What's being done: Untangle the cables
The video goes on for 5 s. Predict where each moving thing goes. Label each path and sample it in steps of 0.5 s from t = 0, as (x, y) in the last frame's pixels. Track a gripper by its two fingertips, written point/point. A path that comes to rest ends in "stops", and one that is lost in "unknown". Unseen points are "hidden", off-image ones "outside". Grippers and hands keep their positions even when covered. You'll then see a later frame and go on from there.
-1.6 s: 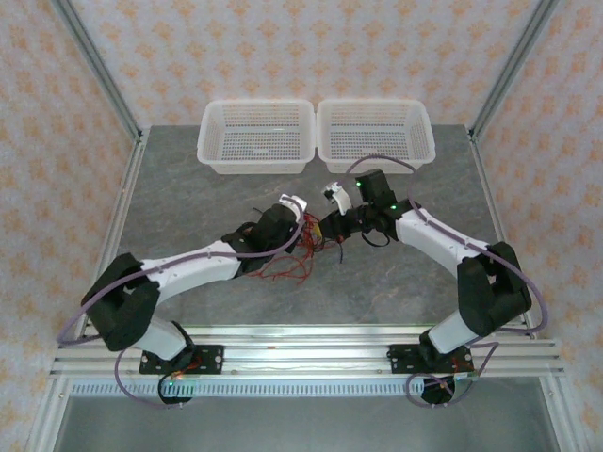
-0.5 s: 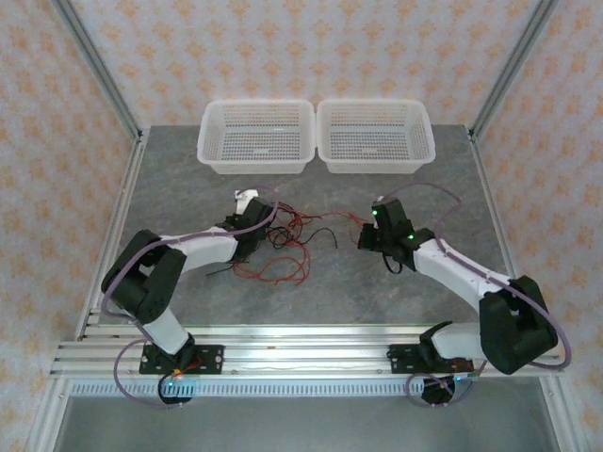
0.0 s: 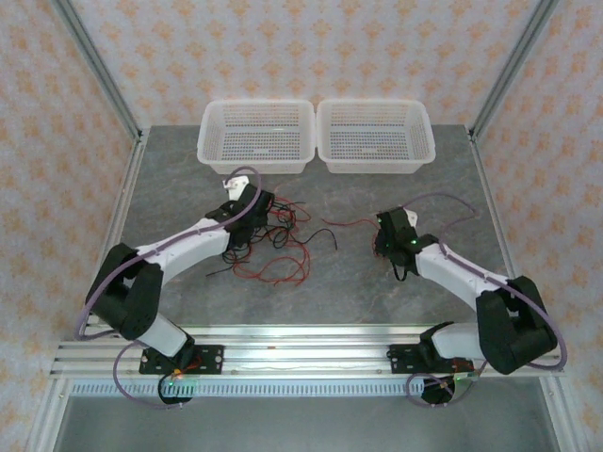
red cable: (367, 234) (367, 234) (367, 234) (366, 234) (358, 221) (338, 191) (346, 152) (359, 112) (369, 89) (364, 127) (364, 141)
robot's left gripper: (235, 211)/(255, 206) (243, 198)/(267, 193) (240, 212)/(264, 207) (241, 214)/(265, 210) (241, 214)/(265, 210) (264, 223)/(287, 222) (285, 226)/(307, 229) (273, 231)/(295, 234) (262, 226)/(286, 228) (257, 224)/(282, 224) (255, 224)/(279, 224)
robot's right gripper: (385, 242)/(393, 244) (351, 228)/(363, 229) (356, 221)/(371, 218) (364, 224)/(369, 222) (365, 221)/(365, 221) (356, 172)/(356, 172) (351, 159)/(351, 159) (387, 75)/(387, 75) (383, 50)/(383, 50) (380, 111)/(380, 111) (384, 140)/(384, 140)

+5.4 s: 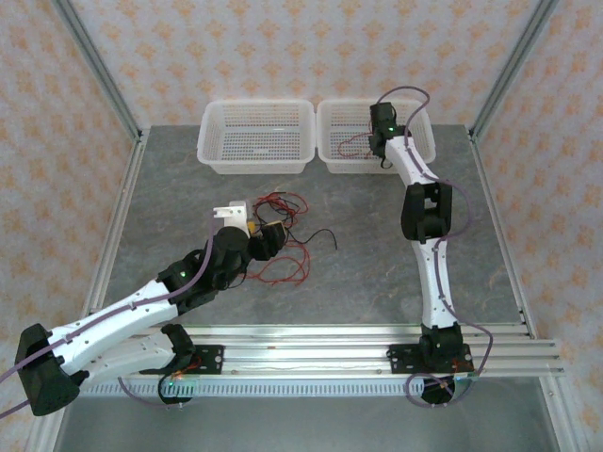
black cable: (281, 205) (281, 205) (281, 205) (281, 205) (281, 205) (284, 203) (289, 198) (294, 194) (296, 180) (290, 164) (254, 143)
red cable: (281, 213) (281, 213) (281, 213) (281, 213) (282, 213) (286, 214) (292, 217) (298, 219) (301, 221) stops
robot's left gripper: (253, 224)/(278, 223) (244, 229)/(270, 225) (242, 233)/(265, 227) (256, 225)/(276, 221) (281, 199)/(299, 197) (287, 205)/(287, 205) (308, 178)/(308, 178) (314, 169)/(314, 169) (317, 152)/(317, 152) (303, 114)/(303, 114) (260, 72)/(260, 72)
robot's right gripper: (385, 147)/(395, 144) (384, 118)/(401, 117) (393, 151)/(412, 153) (374, 200)/(389, 202) (375, 201)/(389, 203) (376, 200)/(389, 202) (360, 203)/(371, 205) (311, 204)/(319, 206) (303, 217)/(310, 220) (299, 224)/(306, 228) (306, 228)/(316, 232)

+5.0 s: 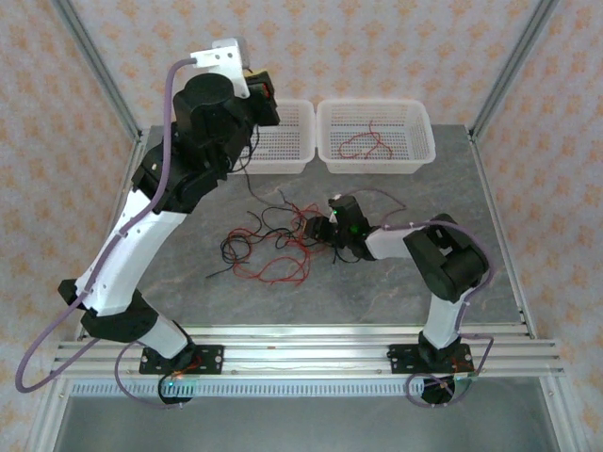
black cable: (254, 143) (221, 99) (243, 104) (253, 127) (253, 135) (253, 143) stops
red cable: (302, 223) (302, 223) (302, 223) (302, 223) (302, 223) (302, 223) (302, 223) (302, 223) (305, 216) (307, 209) (309, 202)
robot's left gripper: (261, 73)/(261, 73) (219, 29)/(219, 29) (240, 34)/(240, 34) (252, 69)/(252, 69) (265, 123)/(266, 123) (257, 138)/(276, 136) (248, 97)/(271, 94) (234, 143)/(259, 140) (210, 166)/(235, 162) (230, 201)/(253, 198) (282, 208)/(304, 211)
robot's right gripper: (306, 228)/(315, 232) (311, 228)/(321, 232) (312, 231)/(322, 234) (317, 238)/(329, 240) (322, 242)/(334, 244) (324, 239)/(336, 240) (319, 233)/(332, 233) (308, 219)/(321, 217) (314, 212)/(317, 212) (314, 185)/(314, 185) (319, 175)/(319, 175)

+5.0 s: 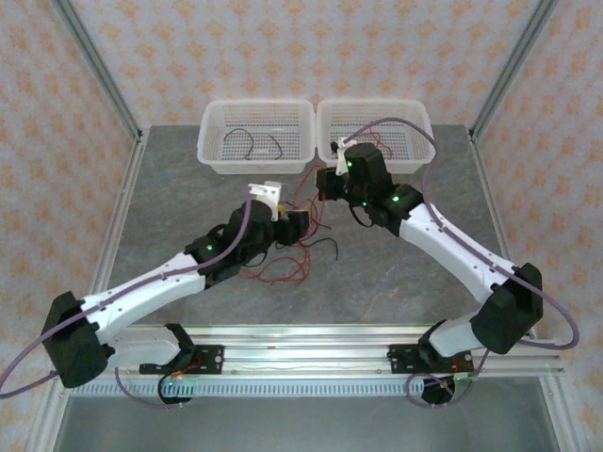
red cable: (309, 202) (318, 195) (321, 177) (355, 144) (365, 103) (368, 104) (373, 118) (377, 132) (380, 139) stops
robot's left gripper: (283, 208)/(305, 211) (299, 205)/(318, 208) (294, 223)/(310, 225) (287, 229)/(301, 230) (293, 211)/(317, 214) (264, 190)/(298, 195) (233, 207)/(264, 207) (230, 213)/(262, 211) (227, 215)/(259, 210) (232, 221)/(263, 215) (244, 231)/(270, 226)
robot's right gripper: (319, 175)/(319, 175) (325, 177)/(325, 177) (340, 150)/(340, 150) (370, 97)/(370, 97) (390, 44)/(390, 44) (376, 50)/(376, 50) (371, 81)/(371, 81) (365, 118)/(365, 118) (376, 138)/(381, 138) (377, 132)/(390, 135) (379, 132)/(395, 135)

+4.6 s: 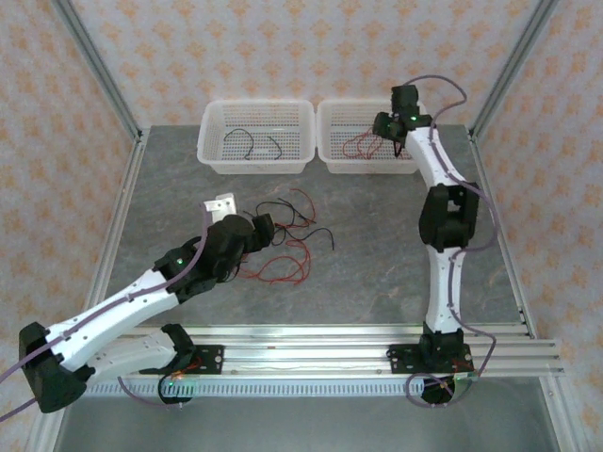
black cable: (277, 217) (277, 217) (277, 217) (277, 217) (277, 217) (278, 215) (285, 208) (290, 191) (284, 162) (270, 141) (254, 132)
robot's left gripper: (233, 223)/(264, 217) (248, 234)/(272, 230) (262, 236)/(283, 234) (260, 220)/(276, 214) (253, 208)/(267, 204) (255, 210)/(261, 209) (259, 189)/(259, 189) (274, 185)/(274, 185) (263, 144)/(263, 144) (241, 101)/(241, 101) (226, 106)/(226, 106)
robot's right gripper: (380, 127)/(393, 130) (371, 148)/(387, 150) (374, 193)/(387, 196) (375, 195)/(387, 198) (377, 197)/(389, 200) (379, 199)/(391, 201) (378, 202)/(390, 204) (338, 210)/(348, 211) (339, 210)/(349, 213) (343, 211)/(353, 214) (350, 215)/(360, 219)

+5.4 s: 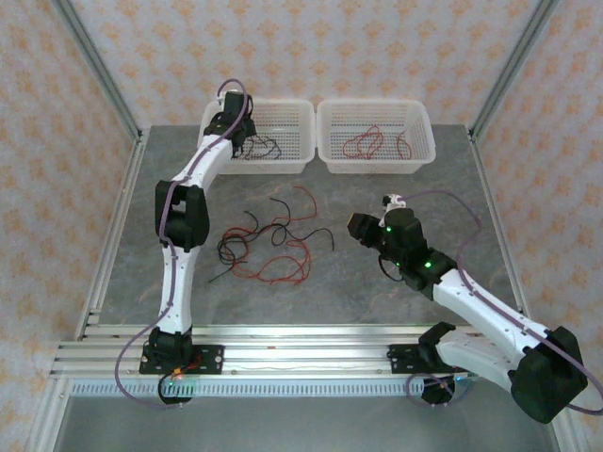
red cable: (290, 264) (290, 264) (290, 264) (290, 264) (291, 263) (293, 248) (307, 215) (335, 183) (365, 134) (372, 122) (369, 133)
robot's left gripper: (231, 123)/(240, 121) (228, 124)/(247, 120) (224, 112)/(246, 107) (229, 153)/(252, 148) (233, 176)/(256, 171) (233, 187)/(256, 182) (251, 213)/(273, 211) (257, 219)/(278, 218) (251, 214)/(273, 212) stops
robot's right gripper: (353, 218)/(363, 221) (351, 219)/(362, 222) (320, 231)/(332, 232) (300, 250)/(311, 249) (304, 254)/(310, 253) (307, 242)/(307, 242) (313, 216)/(313, 216) (346, 178)/(346, 178) (385, 126)/(385, 126) (392, 107)/(392, 107) (381, 121)/(381, 121)

